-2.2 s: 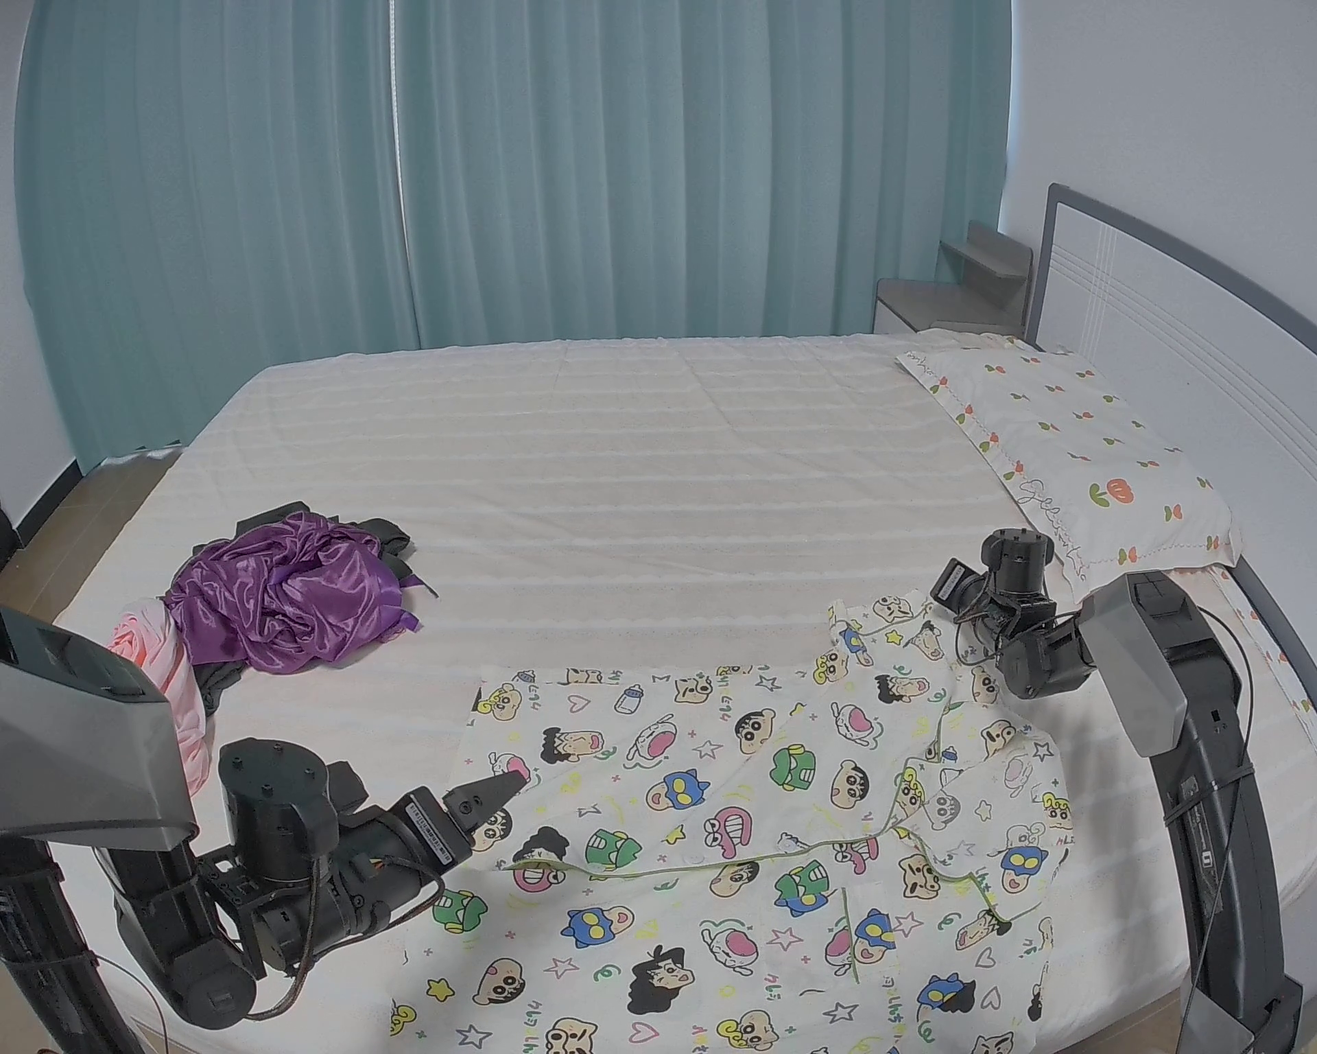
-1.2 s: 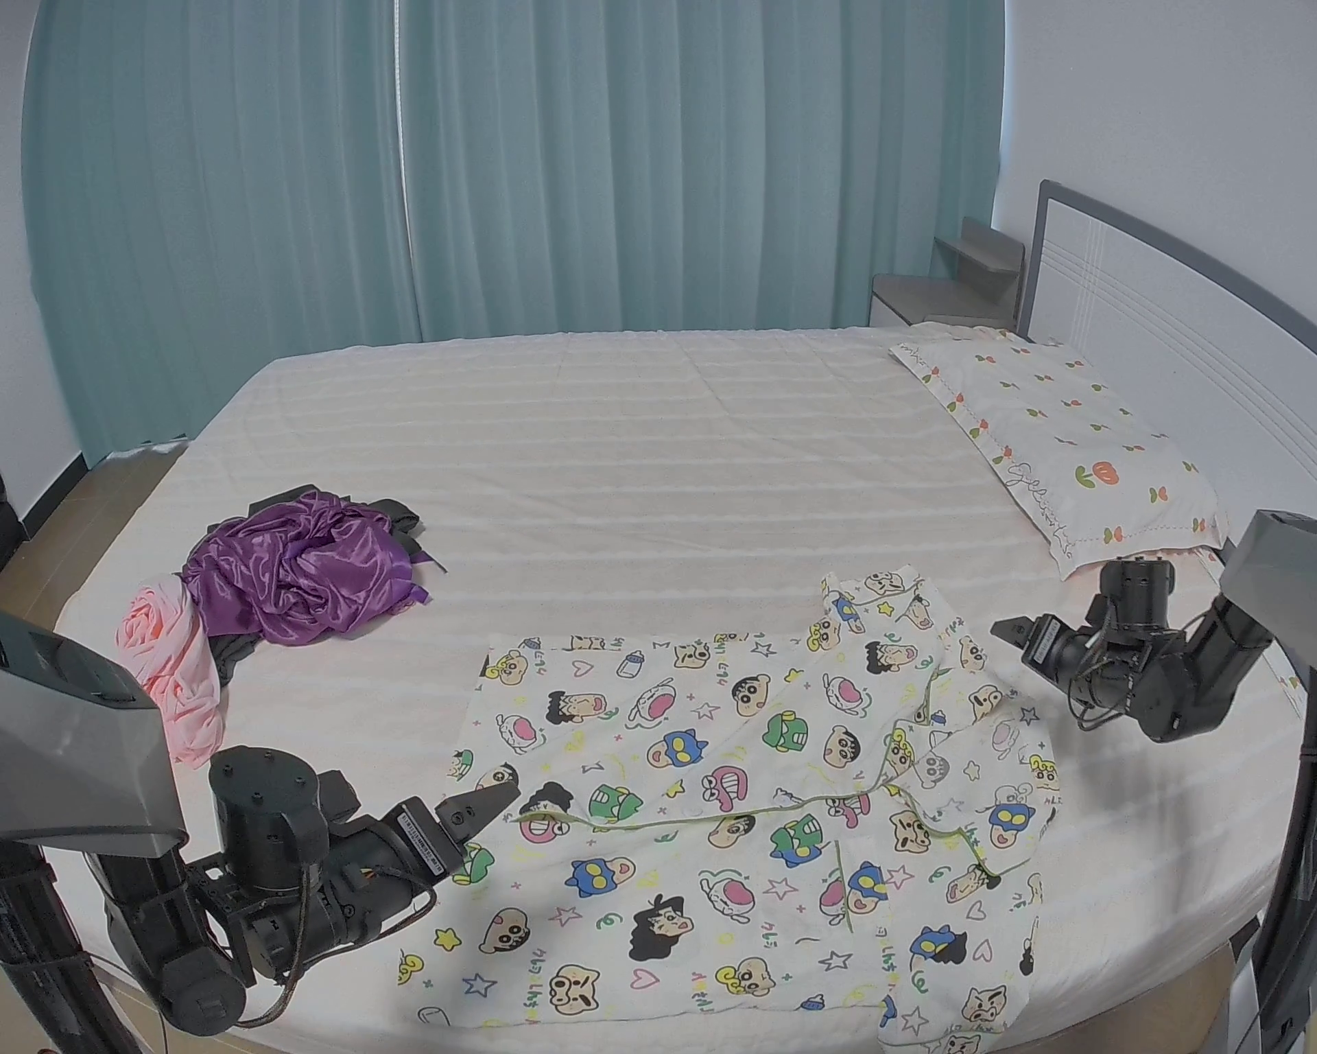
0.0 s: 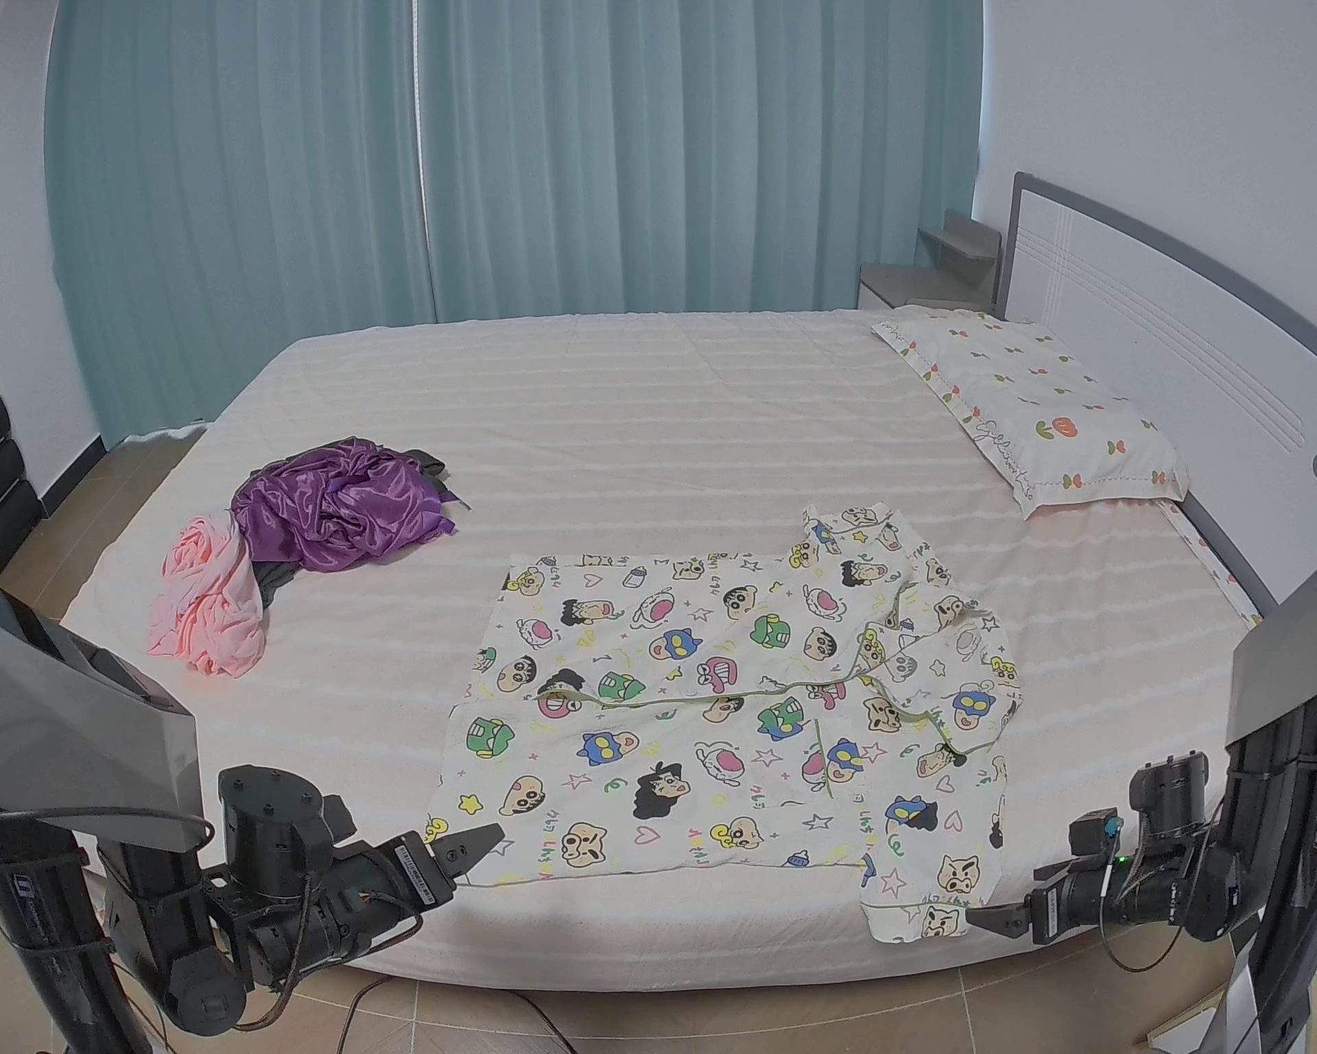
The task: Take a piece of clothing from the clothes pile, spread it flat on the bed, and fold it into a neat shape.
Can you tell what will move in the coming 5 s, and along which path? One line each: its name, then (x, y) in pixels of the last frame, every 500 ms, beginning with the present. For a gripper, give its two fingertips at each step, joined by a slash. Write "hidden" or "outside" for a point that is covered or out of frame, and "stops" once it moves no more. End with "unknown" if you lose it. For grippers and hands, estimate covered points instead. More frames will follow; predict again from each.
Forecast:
white cartoon-print pajama shirt: (733, 714) (733, 714) (733, 714) (733, 714) (733, 714) (733, 714) (733, 714) (733, 714) (733, 714) (733, 721) (733, 741)
robot's left gripper: (416, 866)/(493, 832) (409, 866)/(485, 831) (410, 864)/(485, 828) (410, 864)/(485, 828) (407, 859)/(487, 831) (395, 874)/(482, 867) (420, 859)/(504, 846) (455, 860)/(478, 856) (449, 864)/(453, 863) (440, 869)/(444, 869) (431, 893)/(435, 893)
robot's right gripper: (966, 910)/(1034, 872) (942, 951)/(1013, 914) (917, 943)/(987, 908) (916, 923)/(985, 893) (954, 909)/(958, 908) (969, 908)/(973, 906) (973, 908)/(977, 907) (974, 904)/(978, 902) (980, 903)/(984, 901) (989, 938)/(993, 936) (1005, 969)/(1009, 967)

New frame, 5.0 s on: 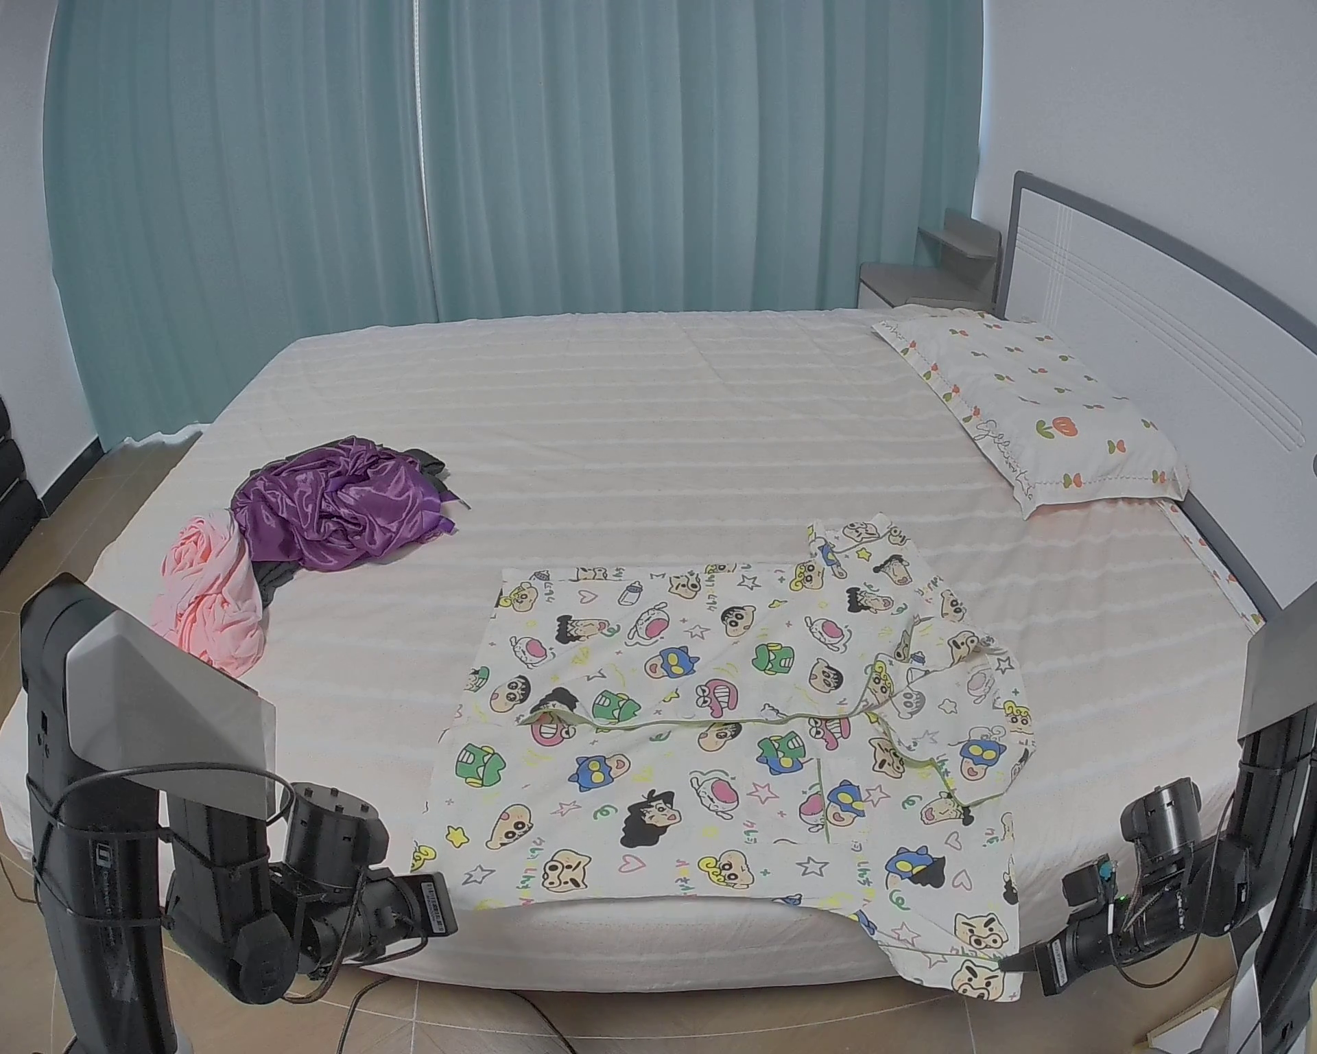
white cartoon-print pajama shirt: (733, 741) (739, 770) (742, 773) (745, 759) (752, 741) (751, 722) (749, 714) (749, 705) stops
robot's left gripper: (431, 893)/(435, 893) (437, 948)/(441, 948) (442, 929)/(446, 929) (435, 911)/(439, 911) (461, 809)/(465, 808) (462, 771)/(465, 770) (477, 728)/(480, 725) (471, 721)/(475, 719) (480, 709)/(483, 707) (464, 728)/(506, 685) (429, 747)/(488, 679)
robot's right gripper: (1005, 969)/(1009, 967) (1017, 1007)/(1020, 1004) (1018, 984)/(1021, 981) (1026, 916)/(1030, 913) (1019, 831)/(1022, 829) (1019, 769)/(1022, 768) (1009, 731)/(1013, 730) (1012, 708)/(1016, 708) (1006, 689)/(1009, 689) (989, 680)/(1016, 687) (976, 681)/(1030, 721)

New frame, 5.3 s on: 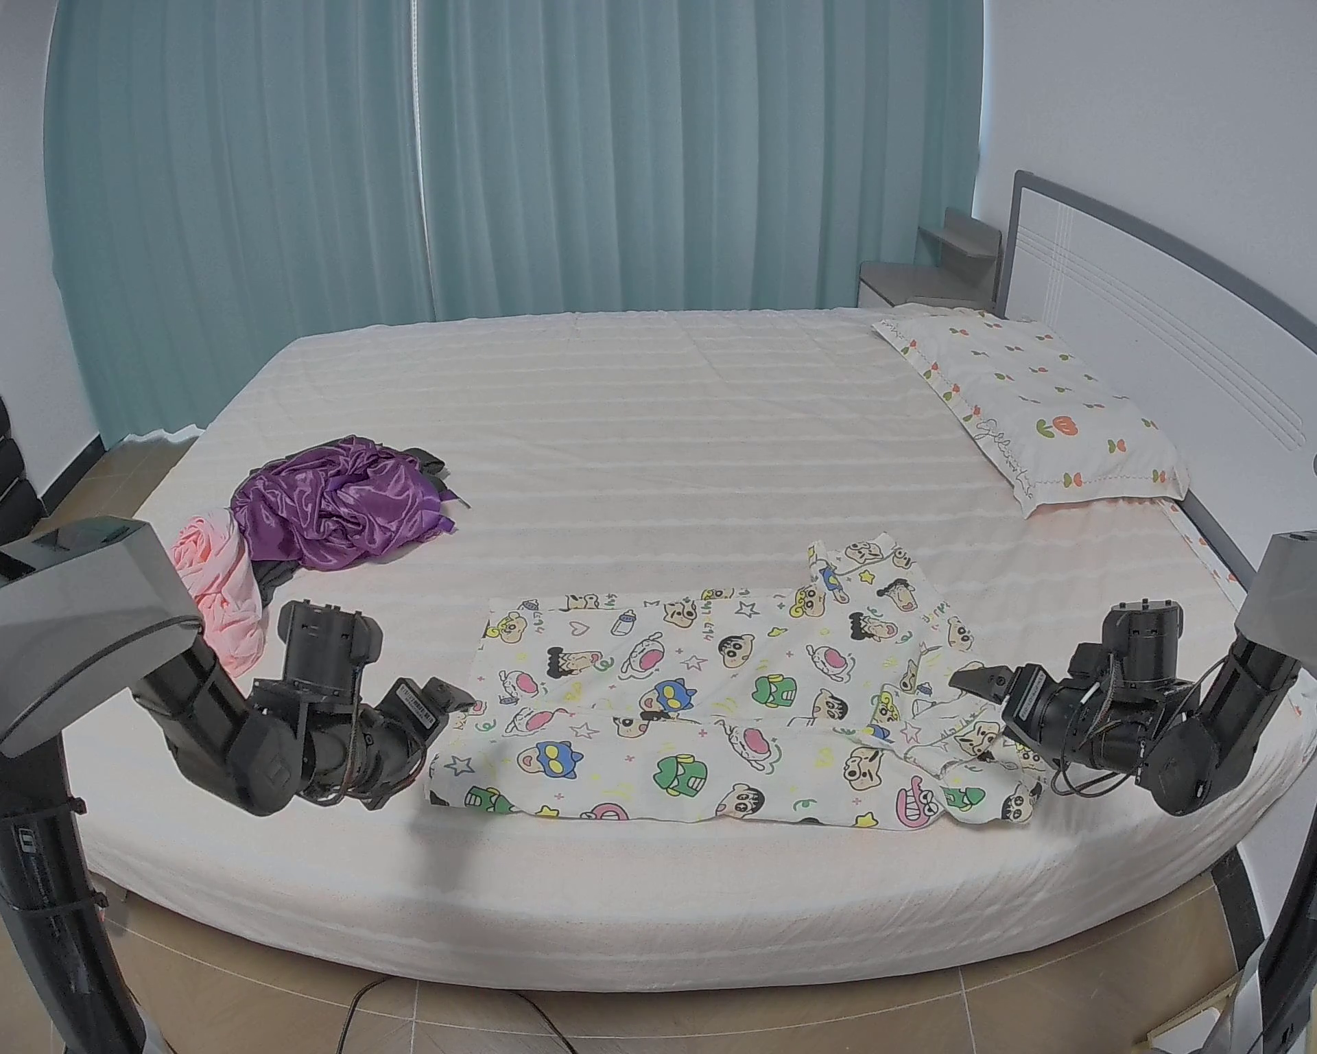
robot's left gripper: (411, 778)/(466, 705) (400, 807)/(448, 729) (401, 820)/(450, 744) (401, 824)/(451, 749) (401, 819)/(450, 743) (407, 821)/(456, 746) (408, 825)/(458, 750) (408, 825)/(458, 750) (409, 826)/(458, 751) stops
robot's right gripper: (952, 681)/(1003, 730) (930, 732)/(985, 777) (918, 749)/(976, 792) (913, 737)/(971, 780) (925, 749)/(953, 770) (951, 743)/(954, 745) (946, 743)/(949, 744) (936, 759)/(940, 760) (897, 775)/(964, 798) (876, 791)/(954, 814) (880, 790)/(955, 815)

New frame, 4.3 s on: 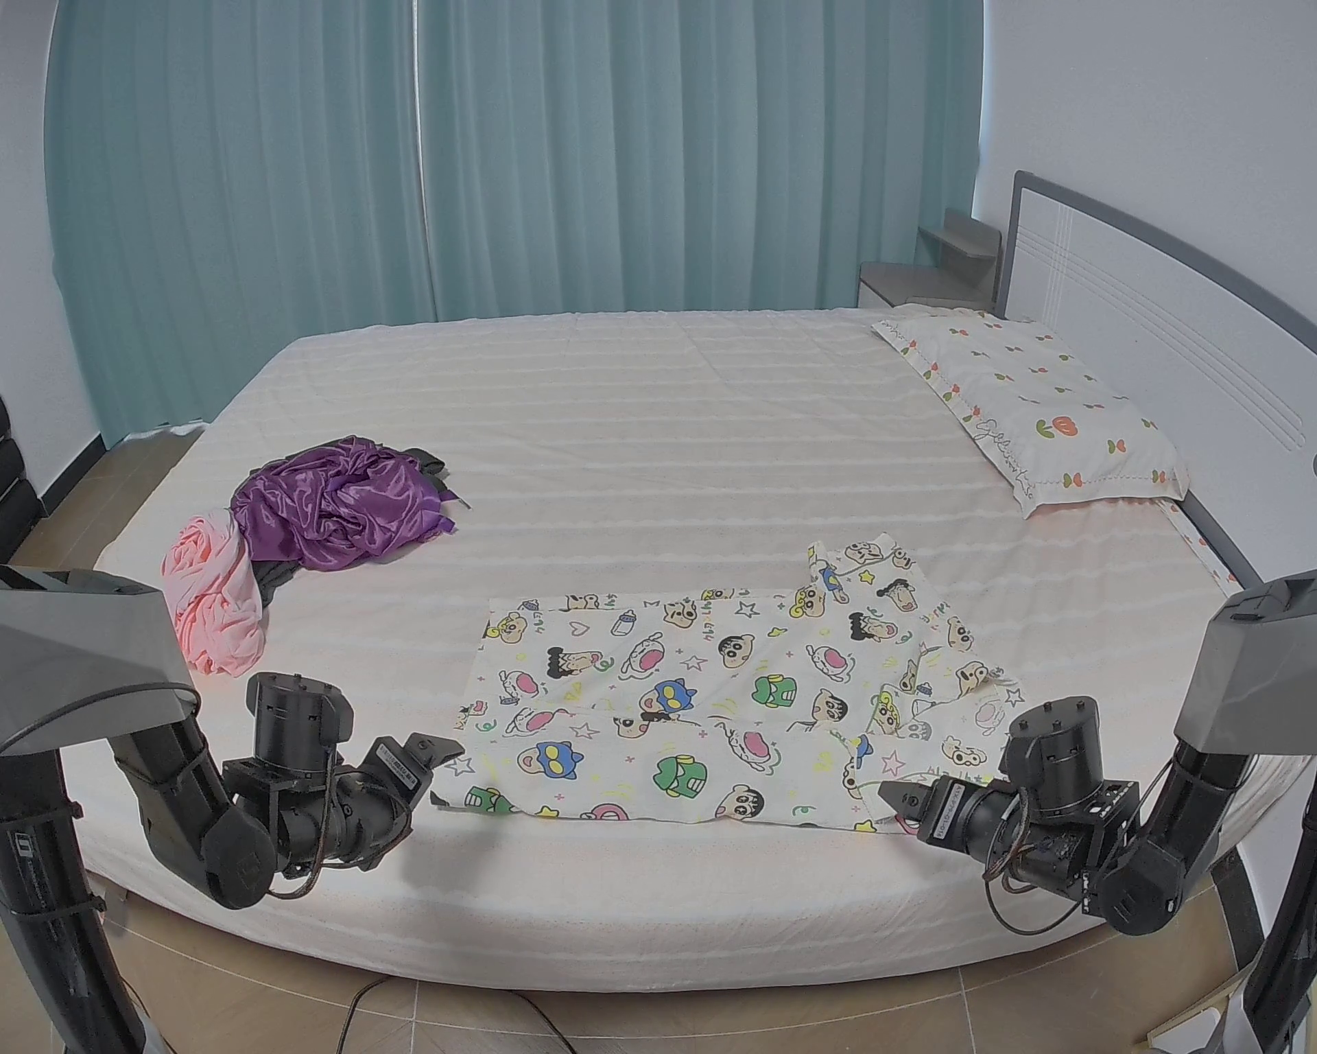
white cartoon-print pajama shirt: (749, 702) (749, 702) (749, 702) (749, 702) (749, 702) (749, 702) (749, 702) (749, 706) (752, 738) (755, 783) (755, 790)
robot's left gripper: (409, 827)/(459, 752) (417, 826)/(467, 752) (417, 833)/(468, 760) (418, 834)/(469, 762) (419, 836)/(470, 764) (419, 837)/(470, 765) (420, 837)/(470, 765) (418, 827)/(466, 752) (415, 814)/(462, 738) (419, 813)/(466, 737) (428, 818)/(488, 758)
robot's right gripper: (884, 788)/(964, 812) (869, 785)/(946, 809) (897, 798)/(973, 820) (929, 792)/(1003, 813) (958, 798)/(972, 802) (989, 818)/(992, 818) (992, 812)/(1012, 814) (963, 770)/(1039, 784) (962, 750)/(1036, 768) stops

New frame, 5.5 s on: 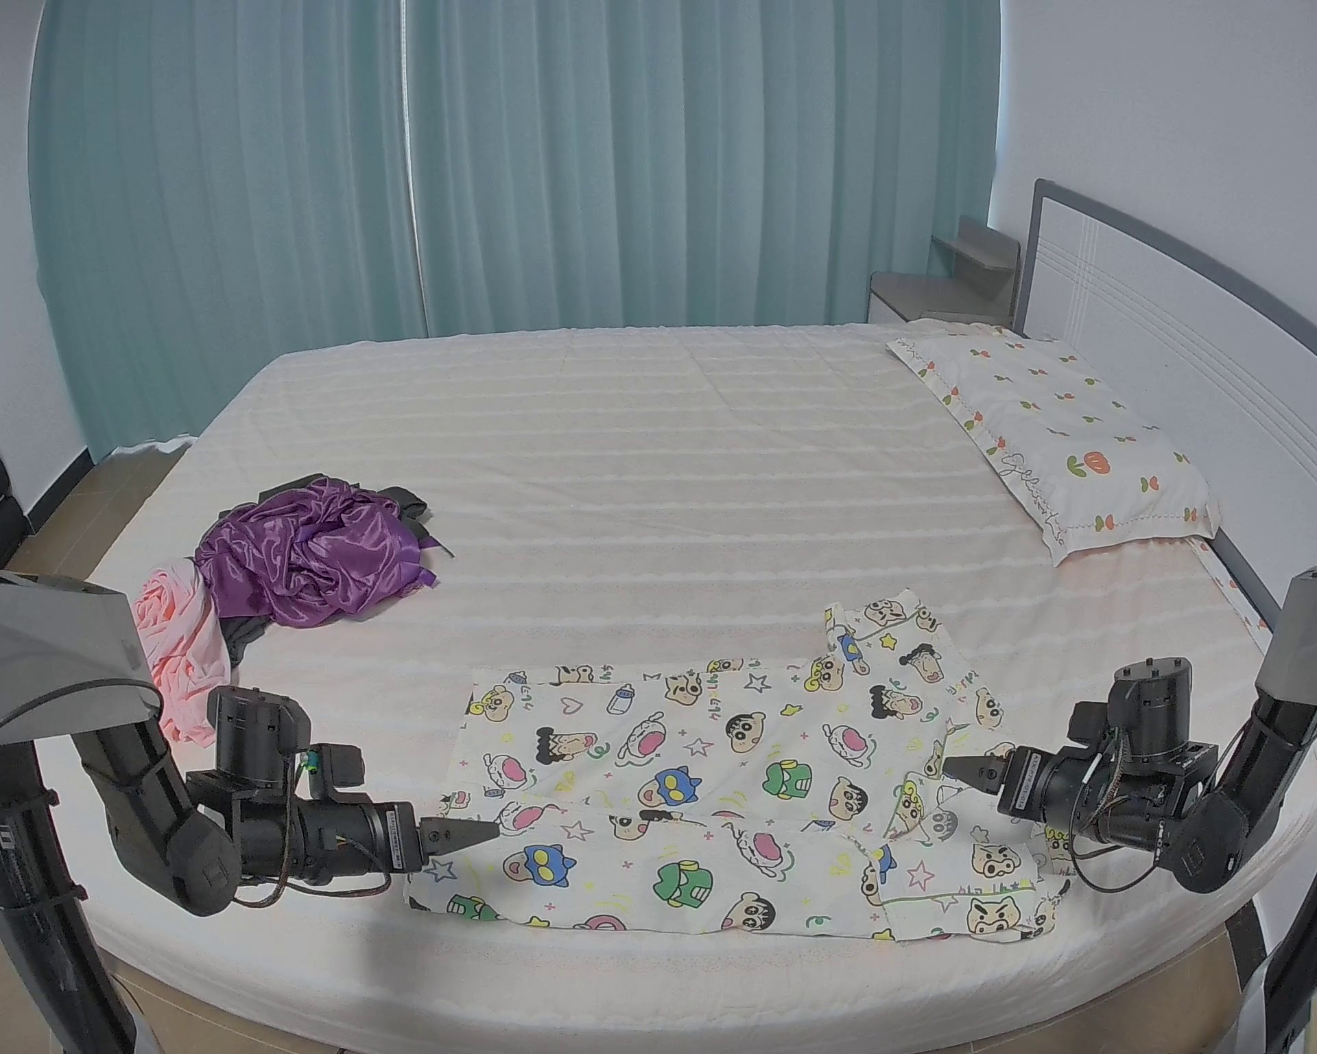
robot's left gripper: (422, 834)/(494, 833) (428, 846)/(498, 849) (446, 867)/(451, 867) (425, 908)/(429, 909) (398, 913)/(458, 922) (413, 828)/(484, 825) (445, 843)/(463, 842) (437, 869)/(439, 869) (431, 873)/(434, 873) (433, 861)/(436, 861) (436, 857)/(438, 857)
robot's right gripper: (948, 764)/(1018, 783) (943, 775)/(1013, 793) (942, 777)/(1012, 794) (940, 780)/(1010, 797) (940, 784)/(1012, 800) (939, 787)/(1010, 803) (938, 789)/(1009, 804) (942, 800)/(1016, 806) (969, 836)/(1034, 826) (965, 865)/(1023, 855) (985, 869)/(992, 867)

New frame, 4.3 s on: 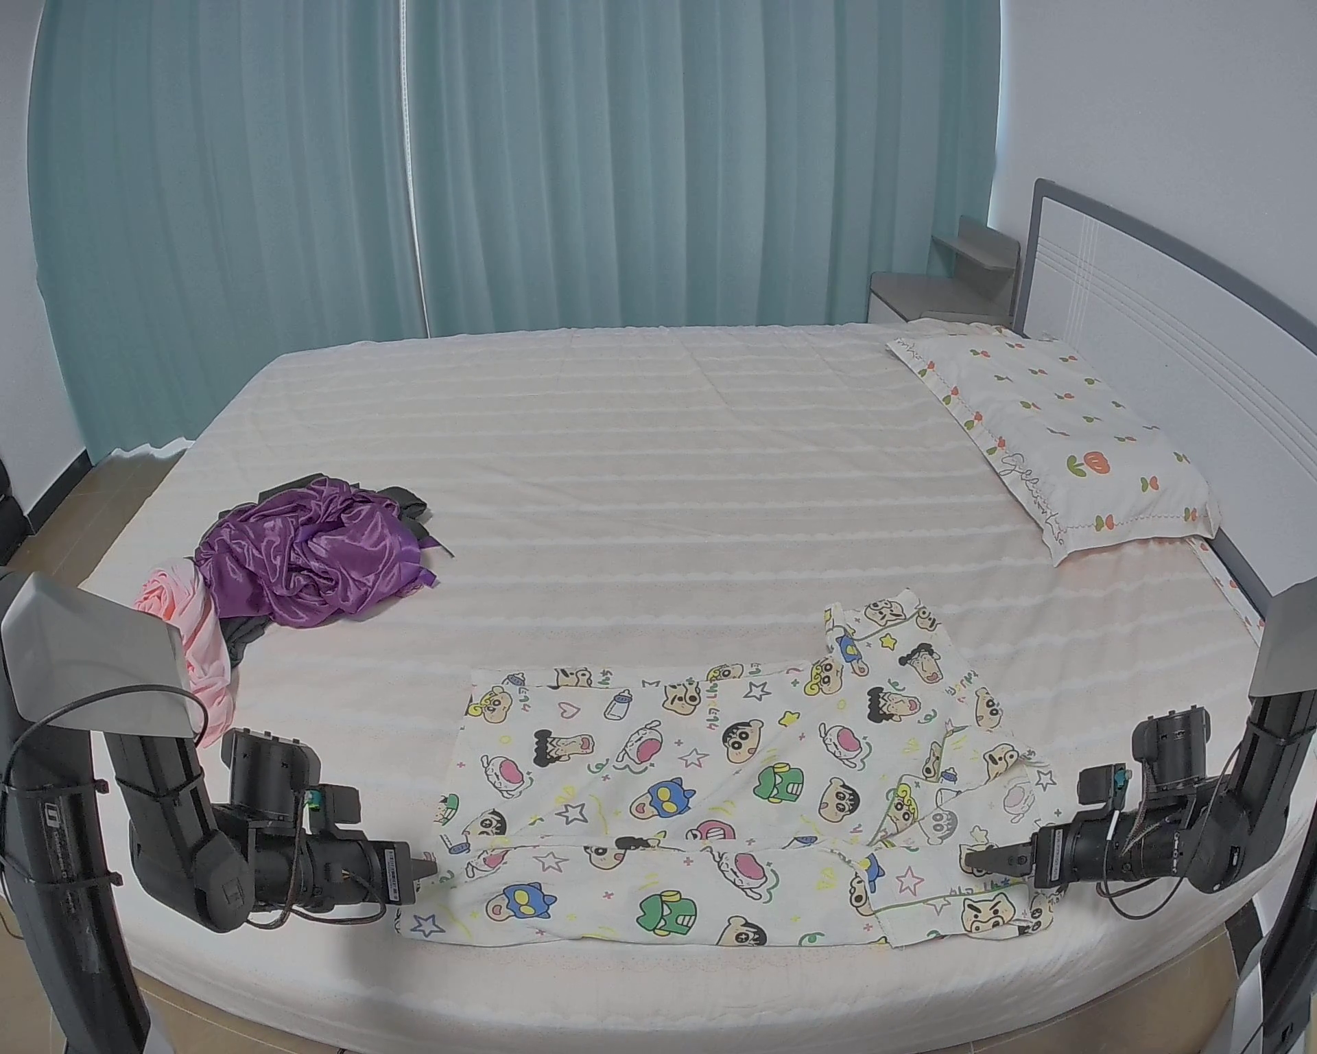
robot's left gripper: (432, 866)/(434, 866) (435, 856)/(438, 856) (437, 861)/(439, 862) (437, 853)/(440, 853) (443, 850)/(446, 850) (397, 828)/(473, 826) (414, 724)/(488, 707) (438, 720)/(509, 692) (442, 722)/(518, 702) (468, 718)/(514, 709) (484, 695)/(487, 695)
robot's right gripper: (968, 859)/(1028, 849) (969, 874)/(1014, 864) (1002, 838)/(1004, 838) (1012, 802)/(1014, 801) (1010, 790)/(1013, 790) (982, 783)/(1035, 778) (992, 747)/(1043, 752) (982, 761)/(1036, 766) (979, 766)/(1033, 770) (975, 769)/(1031, 773) (973, 727)/(1032, 734)

